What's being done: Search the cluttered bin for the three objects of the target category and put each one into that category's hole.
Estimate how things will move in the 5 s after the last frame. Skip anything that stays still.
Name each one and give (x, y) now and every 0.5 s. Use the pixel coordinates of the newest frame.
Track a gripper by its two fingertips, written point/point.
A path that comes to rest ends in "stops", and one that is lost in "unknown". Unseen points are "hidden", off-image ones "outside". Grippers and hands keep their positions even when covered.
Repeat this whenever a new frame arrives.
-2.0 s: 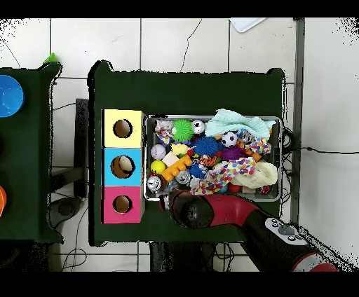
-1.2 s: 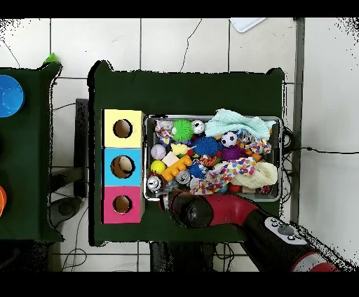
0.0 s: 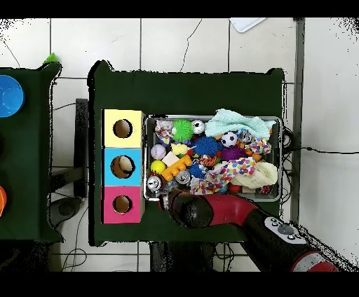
gripper: (164, 195)/(174, 193) (164, 194)/(174, 192) (164, 194)/(174, 192) (165, 193)/(175, 191) (164, 190)/(174, 188) stops

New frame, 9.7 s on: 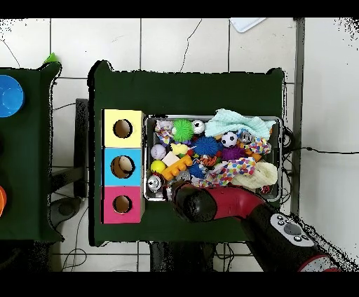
gripper: (168, 185)/(178, 183) (168, 185)/(178, 183) (164, 190)/(174, 187) (164, 192)/(174, 189) (165, 192)/(175, 189) (166, 193)/(176, 189) (166, 193)/(175, 190) (165, 194)/(174, 190) (164, 193)/(173, 190) (165, 193)/(174, 190) (170, 189)/(171, 189)

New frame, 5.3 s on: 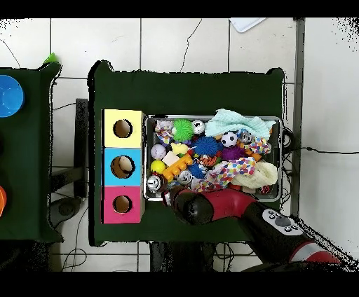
small silver drink can: (174, 186) (176, 186) (178, 187) (180, 188) hidden hidden hidden hidden hidden hidden (121, 173)
gripper: (170, 189)/(171, 189) (172, 189)/(172, 189) (178, 193)/(178, 192) (176, 192)/(176, 192) (159, 183)/(160, 182) (132, 179)/(133, 179) (112, 184)/(112, 184) (108, 190)/(108, 190) (111, 189)/(111, 189) (111, 184)/(112, 183) (110, 174)/(110, 174)

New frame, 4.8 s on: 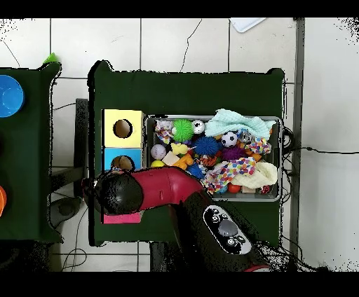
small silver drink can: (122, 175) (119, 169) (119, 168) (123, 169) (122, 168) (122, 168) (123, 168) (126, 168) stops
gripper: (110, 177)/(111, 176) (109, 171)/(110, 171) (111, 171)/(111, 171) (116, 173)/(117, 173) (116, 172)/(116, 172) (114, 172)/(117, 171) (110, 176)/(121, 173) (111, 172)/(123, 169) (121, 171)/(133, 168) (140, 166)/(152, 164) (158, 152)/(170, 149)

